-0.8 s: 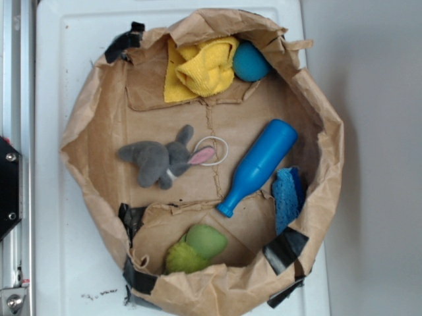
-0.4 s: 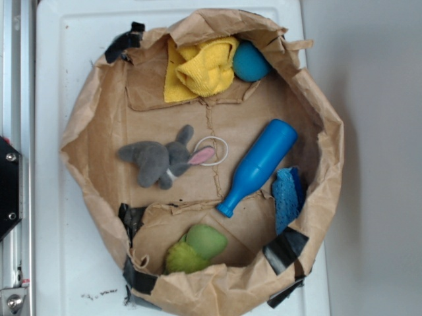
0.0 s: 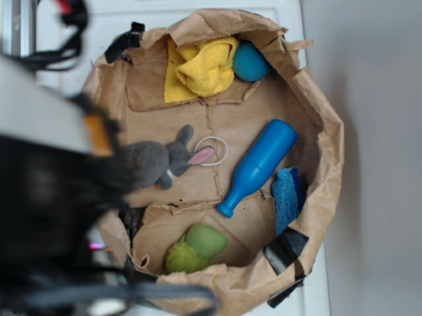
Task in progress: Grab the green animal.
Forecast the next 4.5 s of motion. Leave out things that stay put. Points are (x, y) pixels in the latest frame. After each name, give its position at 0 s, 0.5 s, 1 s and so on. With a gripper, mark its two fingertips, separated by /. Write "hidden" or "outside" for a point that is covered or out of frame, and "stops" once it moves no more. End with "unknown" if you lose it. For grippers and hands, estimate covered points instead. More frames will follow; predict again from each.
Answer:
green plush animal: (195, 250) (195, 250) (195, 250) (195, 250) (195, 250) hidden hidden hidden hidden (196, 192)
robot's right gripper: (108, 194)/(134, 310) (124, 192)/(190, 265) (126, 192)/(192, 264) (165, 167)/(218, 220) (162, 199)/(207, 246) (163, 245)/(209, 292) (168, 254)/(214, 296) (184, 261)/(223, 297) (195, 232)/(229, 262) (188, 164)/(225, 196)

